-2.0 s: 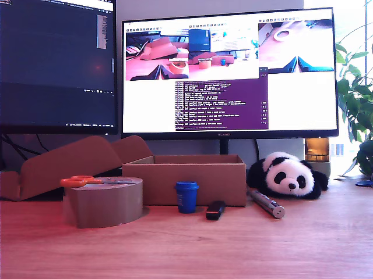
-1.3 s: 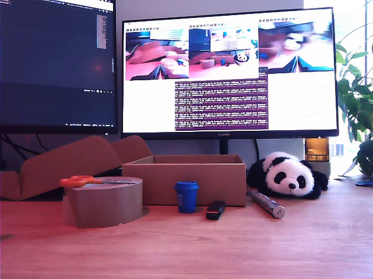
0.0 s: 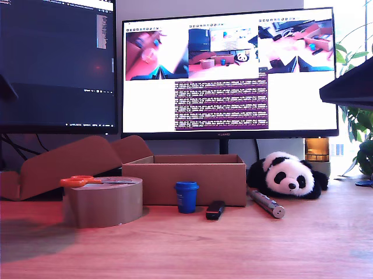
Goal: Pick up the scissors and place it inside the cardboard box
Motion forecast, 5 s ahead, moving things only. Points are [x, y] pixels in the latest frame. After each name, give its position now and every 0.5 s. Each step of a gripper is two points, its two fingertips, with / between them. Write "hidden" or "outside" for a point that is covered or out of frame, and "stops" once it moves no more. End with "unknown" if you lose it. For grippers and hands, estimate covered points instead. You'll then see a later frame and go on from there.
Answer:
orange-handled scissors: [93, 181] [93, 181] [93, 181] [93, 181] [93, 181] [93, 181] [98, 183] [97, 183] [99, 183] [97, 182] [98, 170]
left gripper: [12, 101]/[16, 98] [30, 145]/[35, 142] [55, 155]/[64, 147] [56, 169]/[65, 160] [66, 171]/[74, 162] [75, 183]/[82, 177] [81, 184]/[88, 180] [81, 185]/[87, 180] [83, 184]/[88, 180] [80, 183]/[85, 179] [82, 171]/[86, 168]
right gripper: [322, 101]/[319, 90] [323, 105]/[321, 94] [329, 124]/[326, 114] [330, 124]/[326, 114] [331, 125]/[328, 115] [332, 127]/[328, 117] [334, 128]/[331, 119] [335, 133]/[332, 123] [336, 135]/[333, 127] stops

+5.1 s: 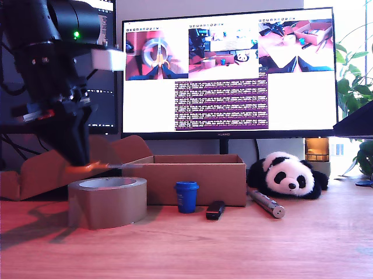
orange-handled scissors: [99, 167] [145, 119] [167, 109] [200, 119] [205, 152] [201, 161] [198, 169] hidden hidden hidden hidden
left gripper: [82, 169]/[87, 166] [133, 122]/[136, 120] [162, 114]/[165, 111] [191, 126]/[195, 123] [197, 157]/[201, 156] [193, 165]/[197, 164] [189, 173]/[192, 172] [186, 177]/[190, 175] [184, 177]/[189, 174] [184, 132]/[188, 129] [142, 111]/[146, 109]
right gripper: [336, 135]/[333, 127] [336, 135]/[333, 127] [337, 136]/[334, 127] [340, 139]/[338, 131] [343, 144]/[340, 135] [343, 144]/[341, 135] [343, 144]/[341, 135] [344, 144]/[342, 136] [345, 145]/[342, 136] outside outside

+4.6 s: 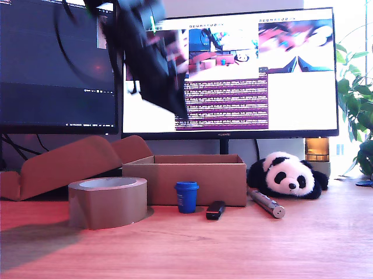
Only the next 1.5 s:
left gripper: [184, 120]/[188, 118] [131, 109]/[135, 107] [78, 98]/[82, 96] [24, 87]/[29, 84]

